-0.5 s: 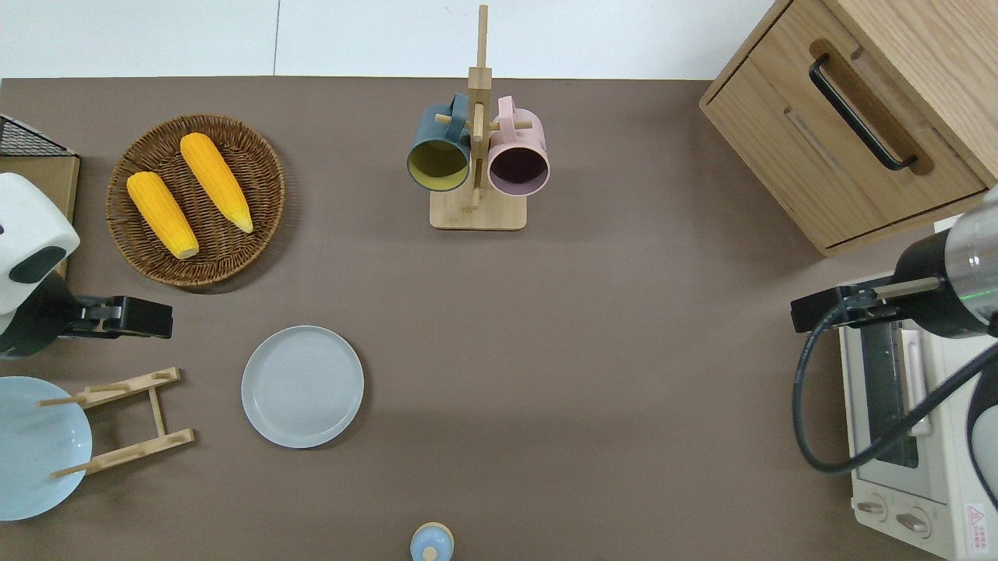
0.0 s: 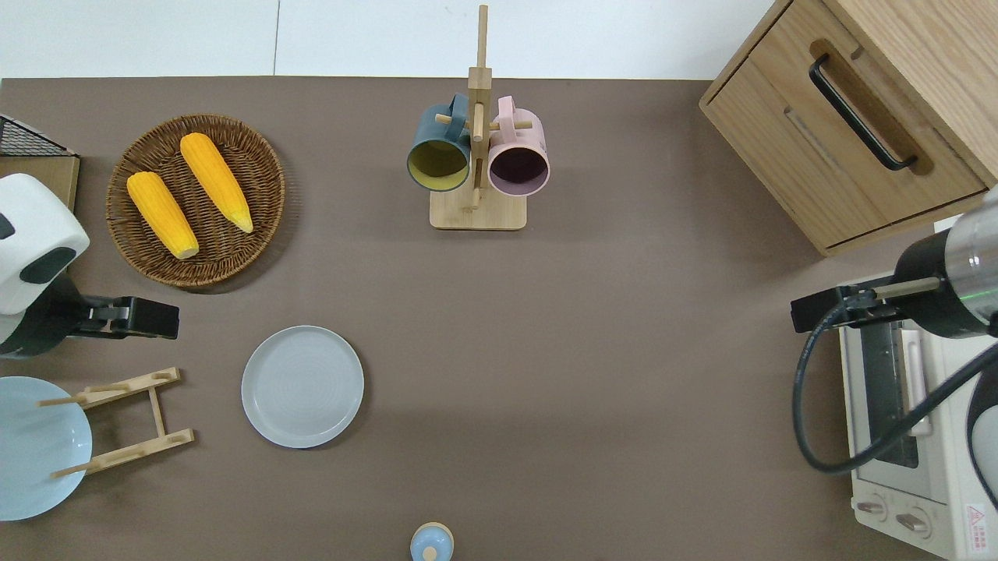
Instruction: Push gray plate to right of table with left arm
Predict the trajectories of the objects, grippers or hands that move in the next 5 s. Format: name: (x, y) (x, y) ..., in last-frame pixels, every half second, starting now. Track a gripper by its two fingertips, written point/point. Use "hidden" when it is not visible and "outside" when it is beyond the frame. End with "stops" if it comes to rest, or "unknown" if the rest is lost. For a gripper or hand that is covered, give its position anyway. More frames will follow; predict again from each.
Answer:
robot's left gripper: (174, 331)/(86, 331) (182, 337)/(97, 338) (190, 356)/(110, 358) (218, 380)/(147, 383) (246, 394)/(182, 396) (253, 400)/(192, 404) (260, 402)/(201, 406) (270, 395)/(214, 399) (276, 395)/(221, 399) (268, 397)/(239, 399) (257, 395)/(252, 395)

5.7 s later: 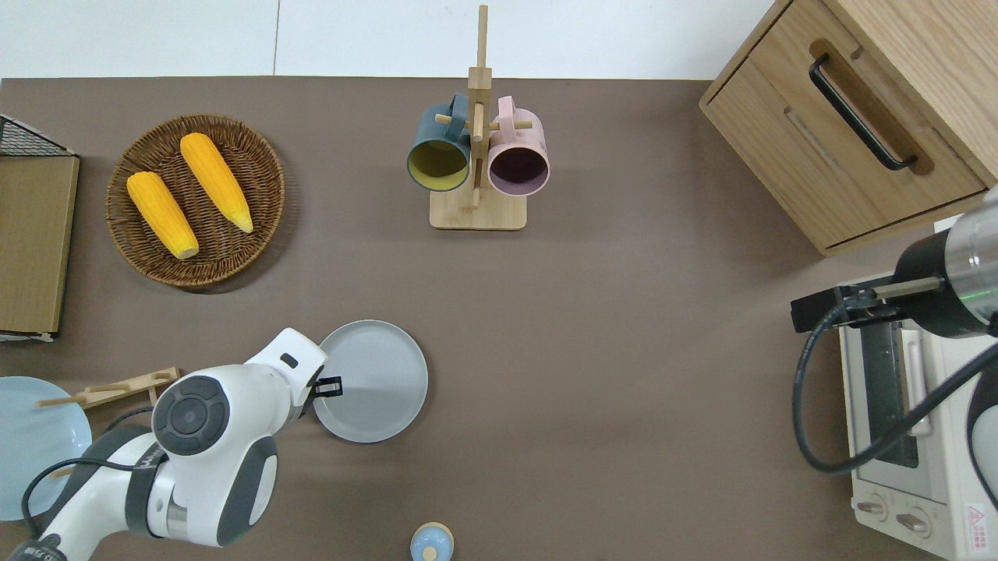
gray plate: (368, 380) (426, 378) (502, 375) (548, 374) (587, 376) (632, 384) (647, 386) stops
robot's left gripper: (317, 388)/(314, 389) (387, 389)/(384, 389) (464, 387)/(461, 388) (532, 391)/(529, 392) (582, 401)/(579, 402) (597, 407)/(592, 408) (615, 398)/(572, 412) (595, 376)/(540, 393) (538, 365)/(477, 380) (409, 356)/(337, 367) (284, 353)/(207, 357)

